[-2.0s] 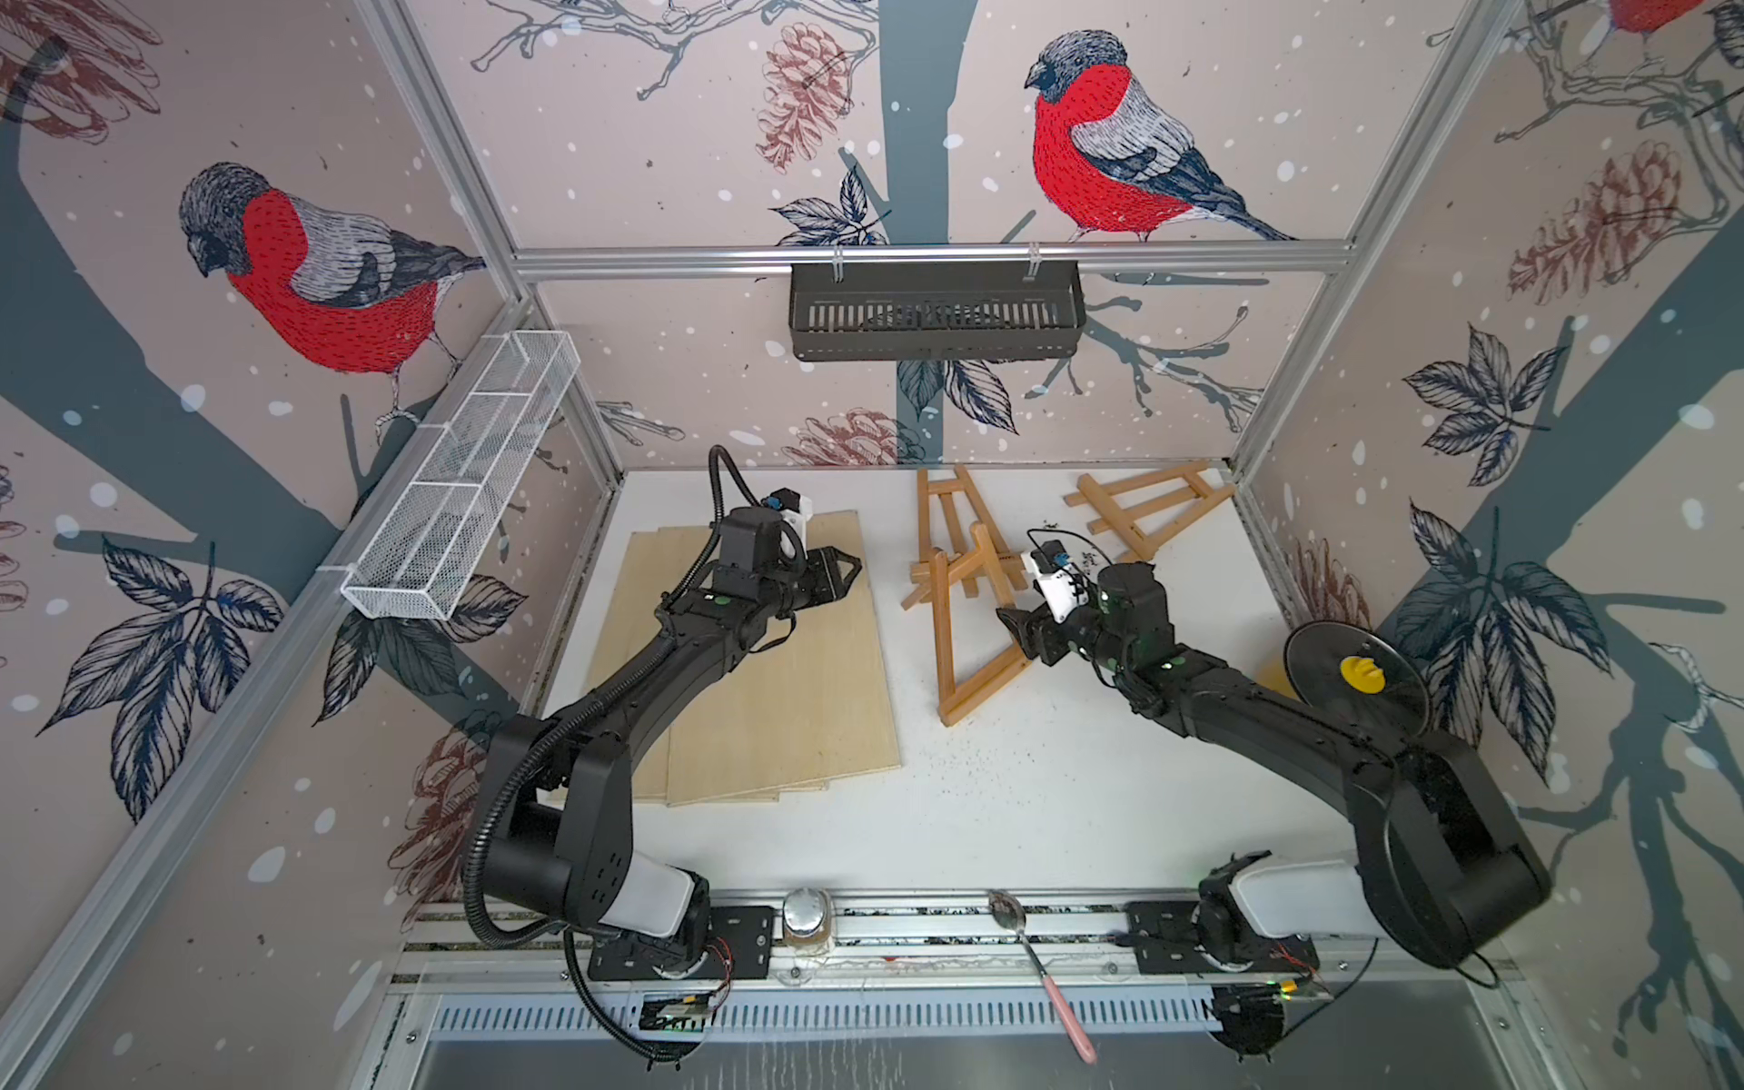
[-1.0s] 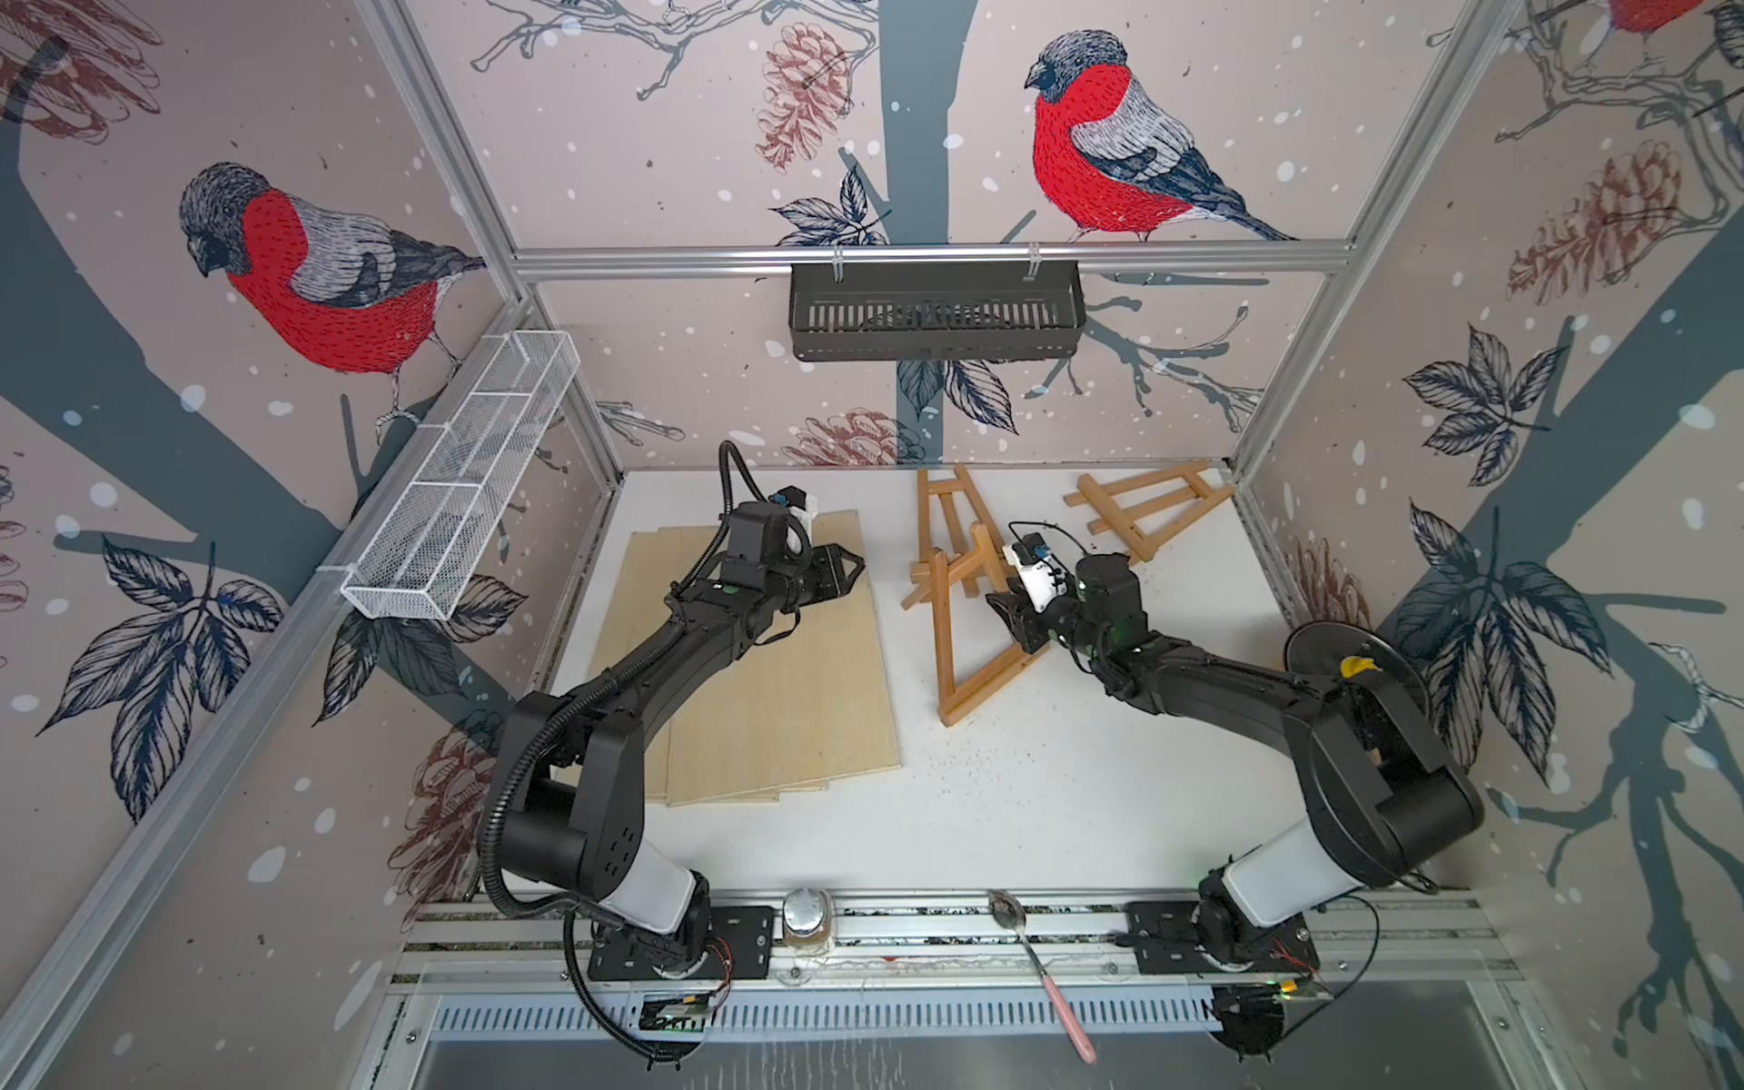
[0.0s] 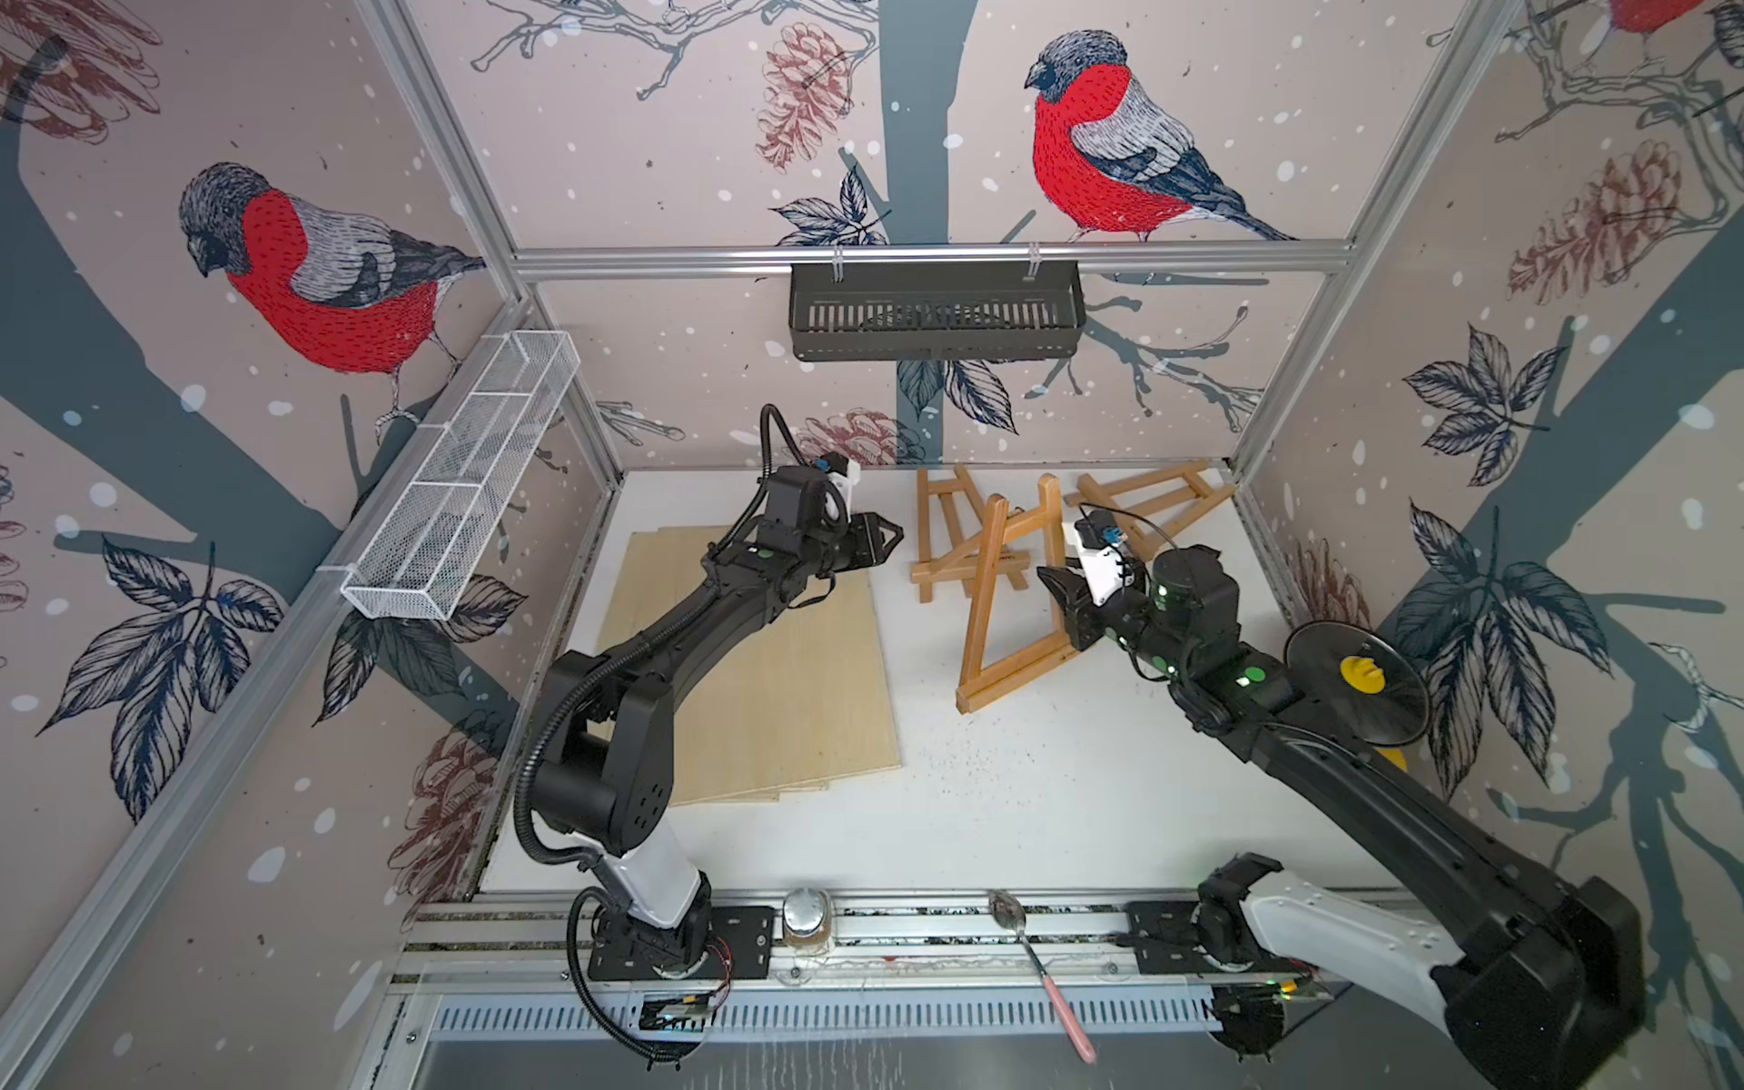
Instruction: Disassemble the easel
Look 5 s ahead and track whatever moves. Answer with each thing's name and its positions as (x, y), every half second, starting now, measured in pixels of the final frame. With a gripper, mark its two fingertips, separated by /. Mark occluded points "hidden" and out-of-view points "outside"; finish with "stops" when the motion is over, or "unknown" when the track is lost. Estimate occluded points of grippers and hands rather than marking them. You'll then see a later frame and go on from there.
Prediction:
small wooden easel: (1016, 597) (1033, 599) (1044, 572) (1077, 596) (1110, 620) (1119, 642) stops
robot's left gripper: (886, 535)/(902, 531) (960, 539)/(976, 538) (1017, 583)/(1029, 583) (965, 564)/(981, 563) (879, 551)/(898, 549) (844, 547)/(863, 546) (820, 557)/(839, 554) (811, 558)/(830, 554) (761, 551)/(772, 547) (671, 596)/(683, 591) (609, 641)/(623, 634)
robot's right gripper: (1040, 569)/(1052, 562) (1058, 579)/(1071, 573) (1069, 554)/(1082, 550) (1125, 545)/(1140, 544) (1164, 595)/(1179, 595) (1150, 639)/(1163, 638) (1131, 639)/(1144, 635) (1125, 625)/(1159, 615) (1051, 578)/(1086, 562) (926, 626)/(951, 606) (890, 636)/(914, 616)

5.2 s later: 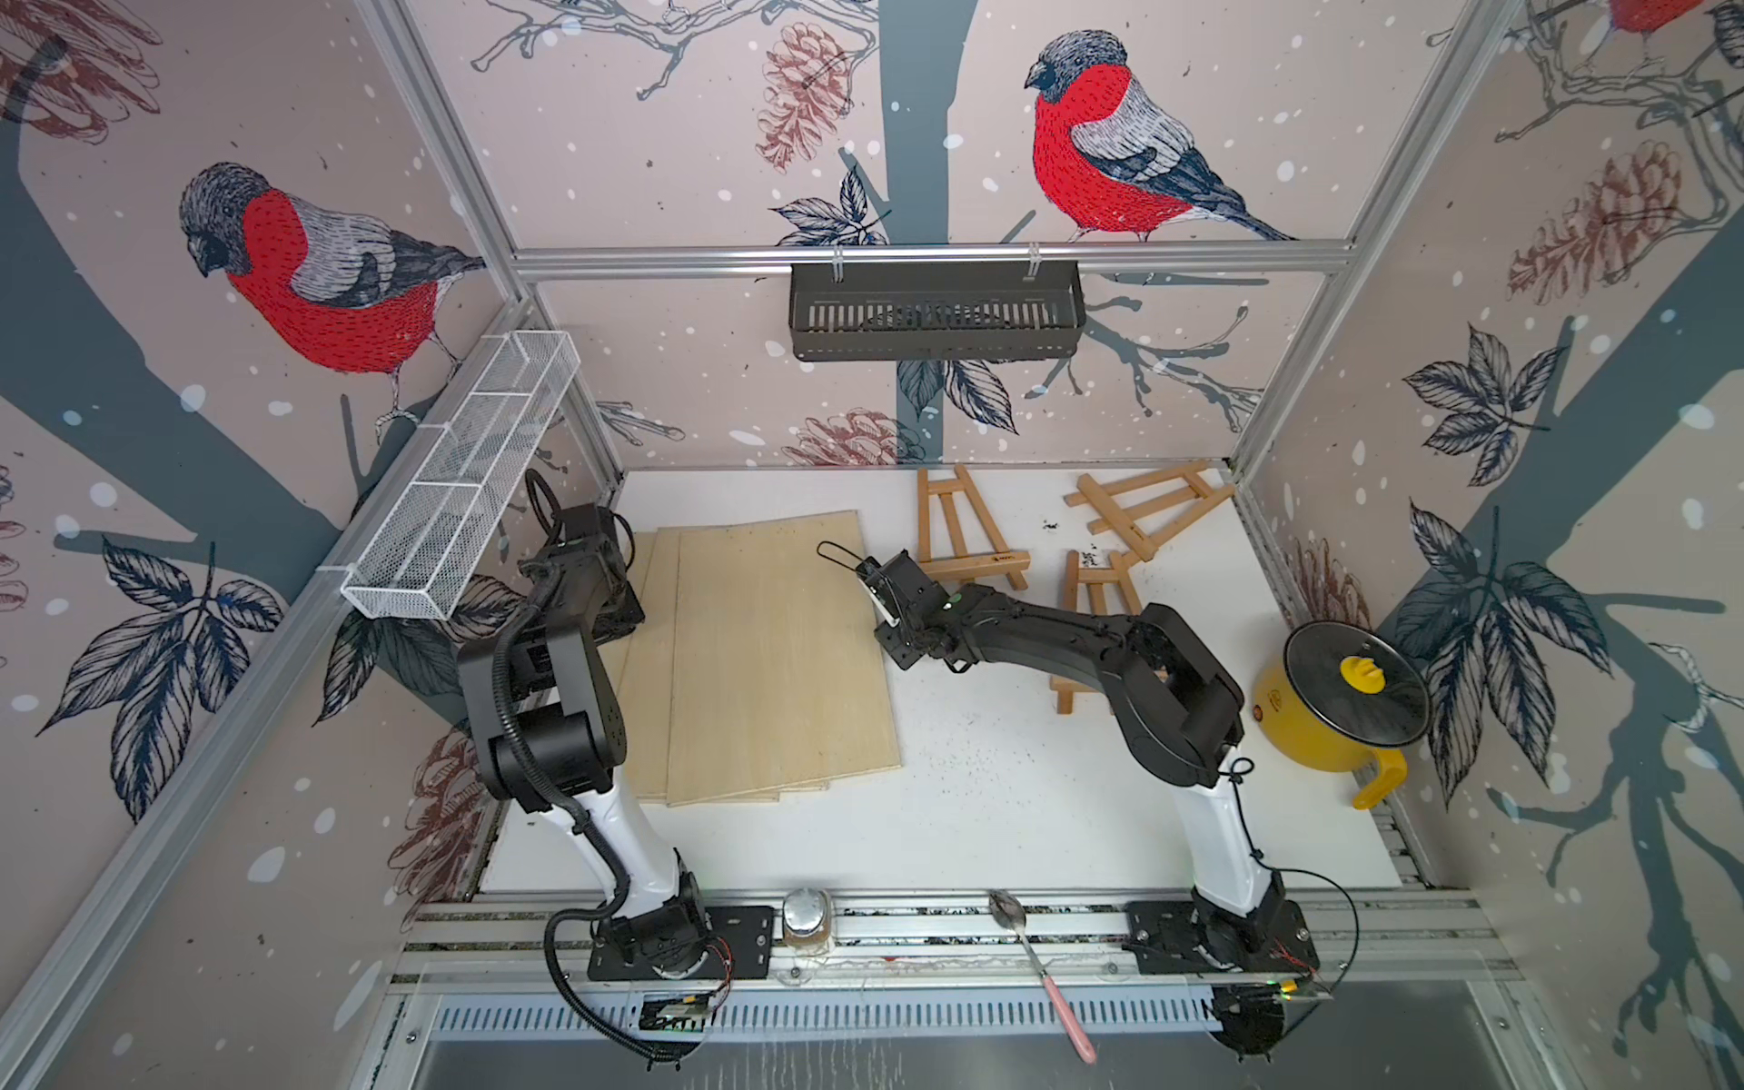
thin plywood board: (777, 649) (777, 649) (777, 649) (758, 649) (736, 649) (718, 649) (705, 650) stops
robot's left gripper: (589, 641)/(603, 636) (570, 642)/(578, 639) (577, 642)/(583, 640) (580, 641)/(586, 638) (585, 636)/(592, 632) (586, 635)/(592, 632) (588, 635)/(594, 632) (588, 634)/(594, 631) (593, 636)/(594, 636) (566, 656)/(567, 656) (560, 714)/(561, 714)
robot's right gripper: (891, 636)/(915, 616) (890, 634)/(913, 615) (890, 640)/(914, 622) (862, 641)/(885, 622) (842, 641)/(864, 622) (824, 640)/(846, 620) (804, 651)/(825, 630) (798, 644)/(822, 621) (801, 642)/(826, 619) (821, 676)/(844, 649) (816, 716)/(838, 687)

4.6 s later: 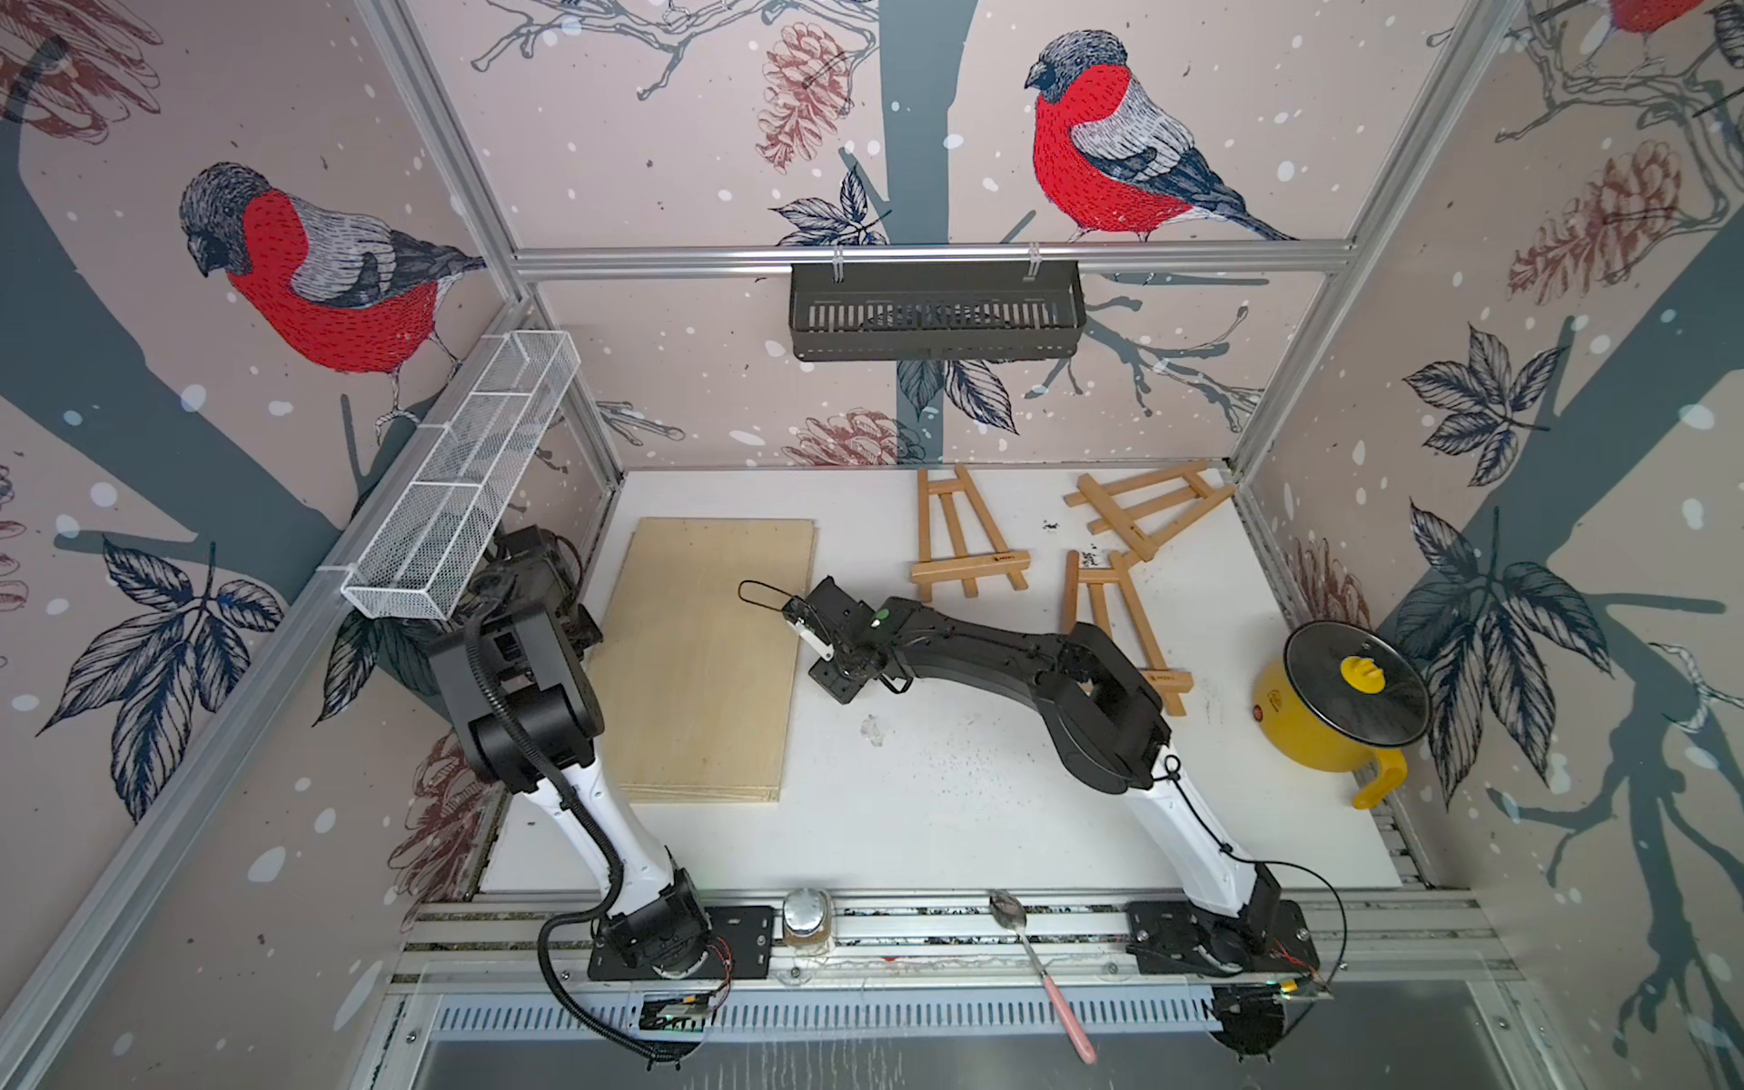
robot's left gripper: (558, 671)/(559, 670) (559, 716)/(560, 715) (557, 721)/(557, 721) (566, 711)/(567, 710) (574, 699)/(575, 699) (560, 704)/(561, 704) (550, 745)/(551, 745) (544, 757)/(545, 757) (550, 754)/(550, 754) (559, 745)/(560, 745) (570, 737)/(571, 736)
robot's right gripper: (824, 683)/(847, 655) (812, 719)/(833, 689) (795, 722)/(817, 692) (790, 722)/(812, 692) (795, 719)/(817, 689) (806, 707)/(830, 676) (814, 706)/(838, 676) (800, 741)/(822, 709) (791, 738)/(813, 706) (817, 720)/(841, 689) (804, 724)/(828, 692)

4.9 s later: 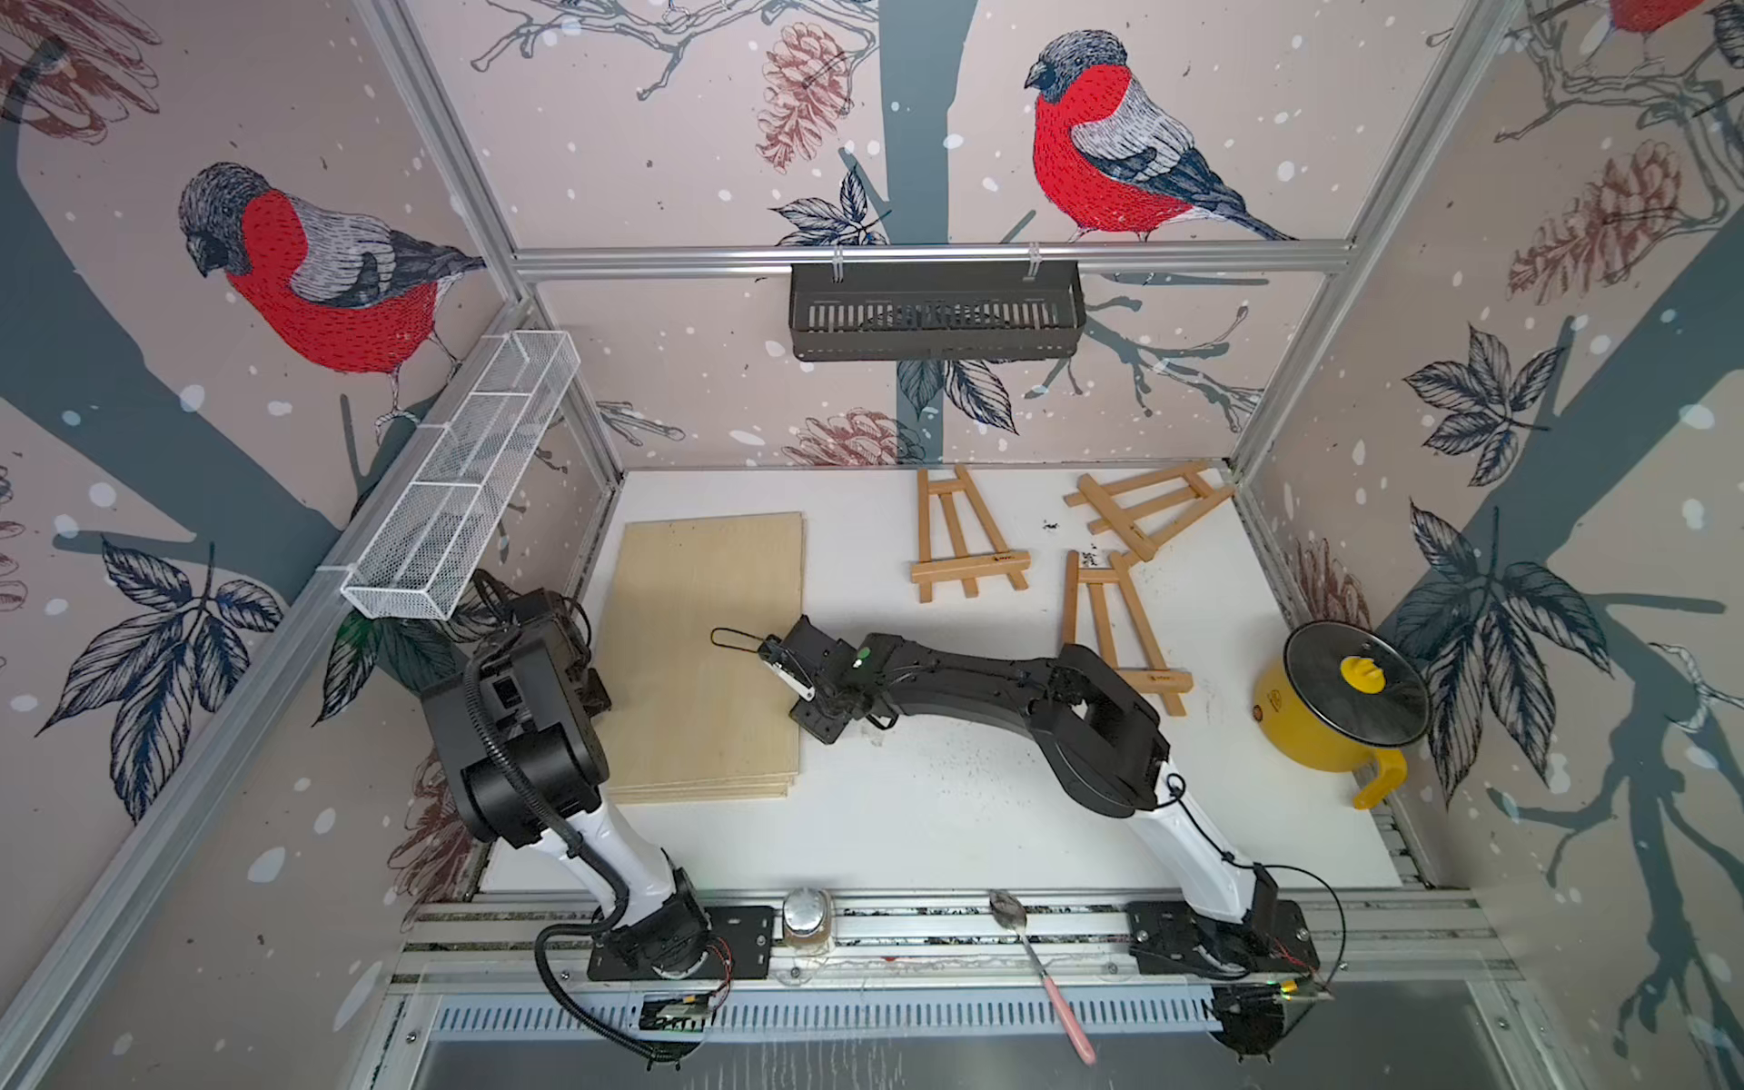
robot's left gripper: (570, 737)/(571, 736) (568, 730)/(569, 729) (572, 728)/(572, 727) (550, 678)/(555, 676) (640, 534)/(644, 532) (729, 455)/(730, 455) (758, 479)/(759, 479) (760, 482)/(761, 482) (765, 488)/(766, 488) (758, 501)/(758, 500) (747, 504)/(748, 503)
robot's right gripper: (806, 723)/(829, 690) (798, 739)/(820, 705) (812, 742)/(834, 708) (857, 665)/(885, 637) (900, 601)/(931, 581) (945, 588)/(977, 573) (965, 598)/(996, 584) (970, 603)/(1001, 590) (969, 609)/(1000, 597) stops

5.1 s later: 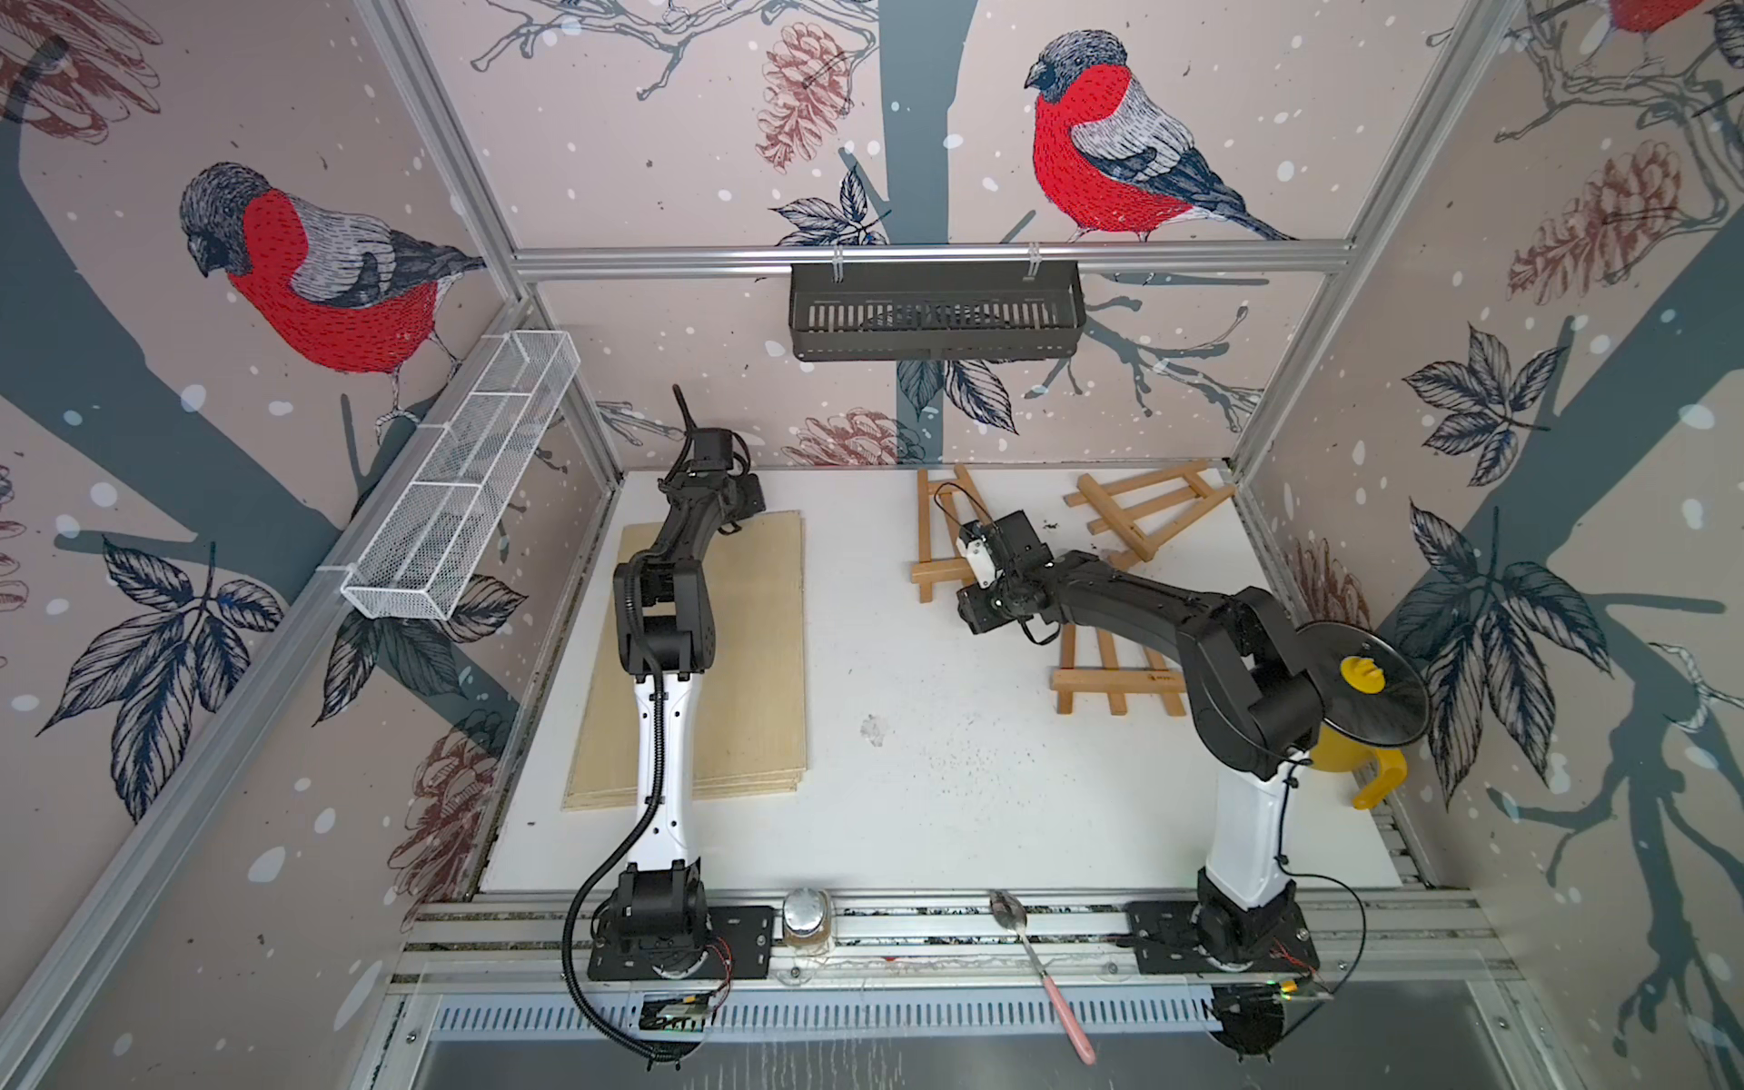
robot's left gripper: (746, 504)/(747, 504) (741, 509)/(742, 508) (741, 509)/(742, 509) (741, 511)/(742, 511) (730, 480)/(741, 477) (666, 511)/(667, 511) (613, 557)/(615, 557) (584, 583)/(585, 582) (597, 574)/(598, 574) (602, 568)/(603, 568) (611, 559)/(612, 558)
robot's right gripper: (960, 613)/(990, 600) (957, 615)/(988, 603) (955, 615)/(985, 602) (954, 616)/(984, 604) (921, 602)/(950, 586) (854, 563)/(874, 550) (827, 562)/(850, 548) (821, 567)/(845, 552) (816, 574)/(839, 560) (800, 585)/(823, 570) (800, 585)/(824, 570)

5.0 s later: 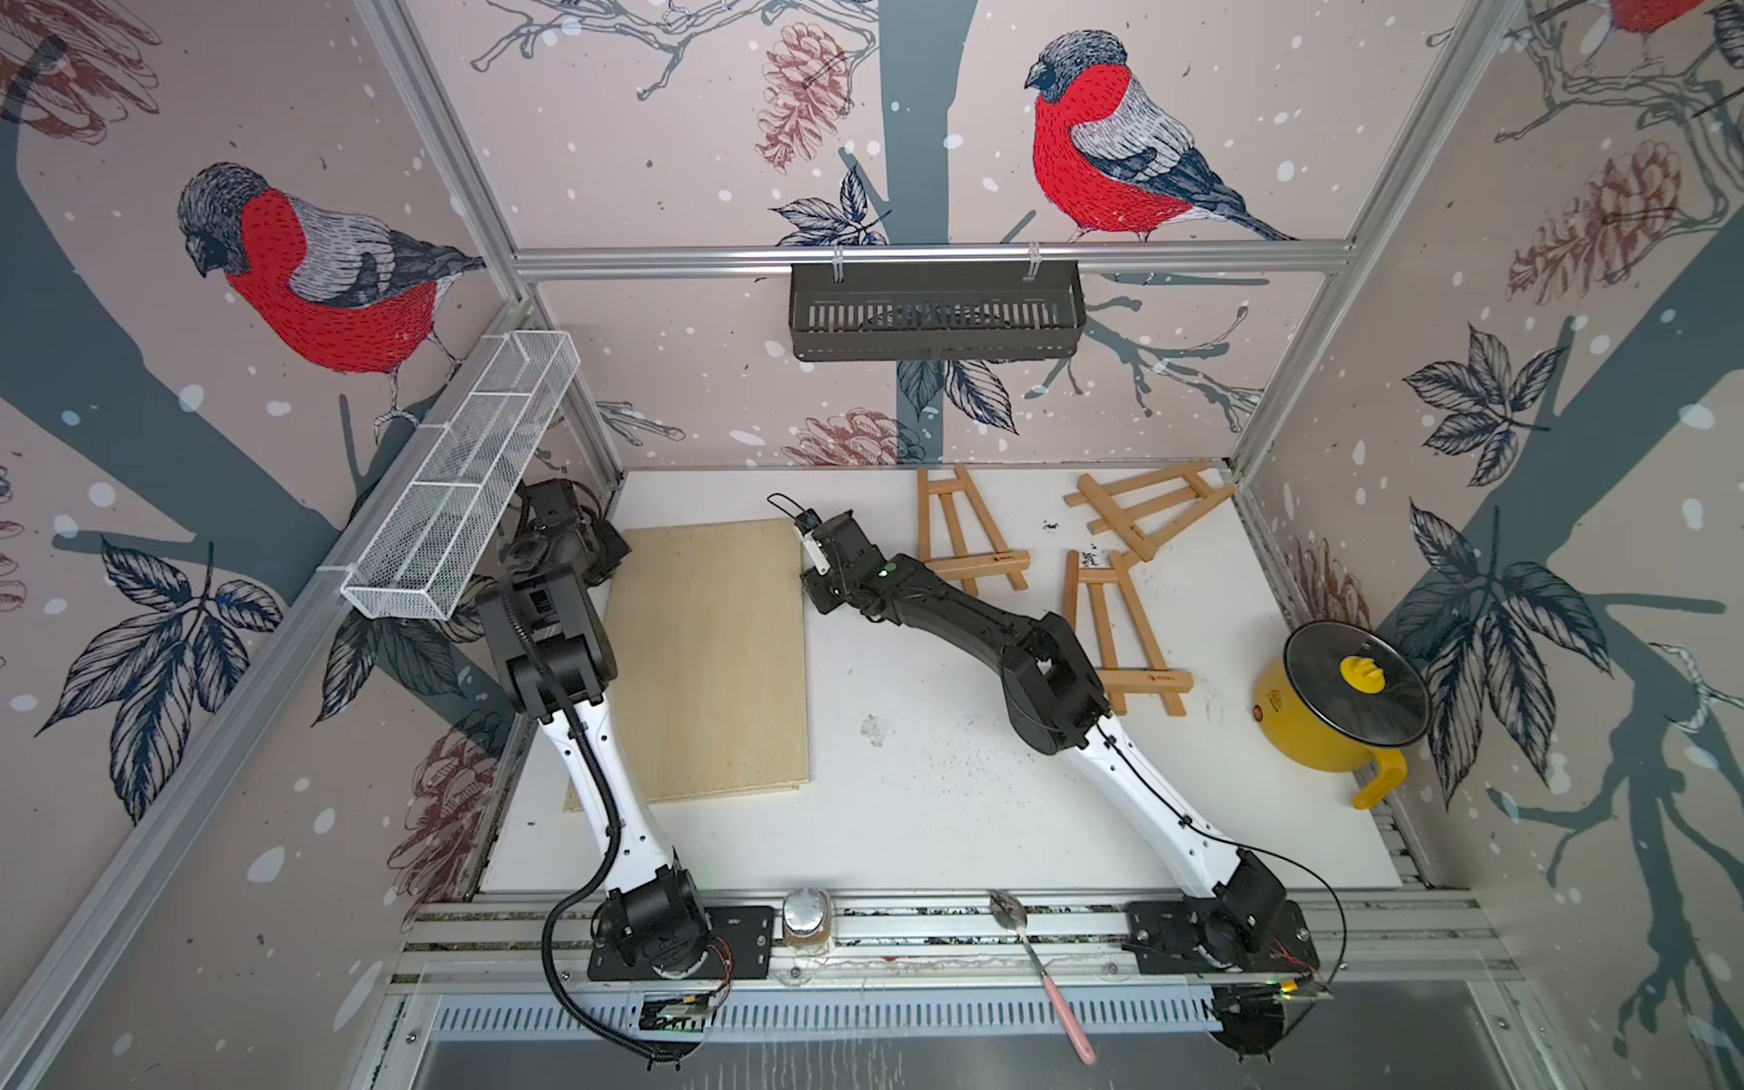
robot's left gripper: (612, 558)/(613, 558) (609, 558)/(610, 557) (601, 549)/(606, 546) (679, 504)/(685, 502) (698, 582)/(715, 578) (649, 631)/(704, 605) (642, 624)/(705, 599) (669, 648)/(734, 637) (669, 613)/(735, 602) stops
robot's right gripper: (800, 585)/(824, 570) (805, 582)/(833, 565) (853, 598)/(885, 581) (918, 575)/(958, 557) (1083, 572)/(1143, 572) (1161, 588)/(1220, 606) (1145, 593)/(1203, 609) (1133, 600)/(1191, 616) (1156, 598)/(1217, 617) (1159, 621)/(1226, 633) (1151, 598)/(1221, 607)

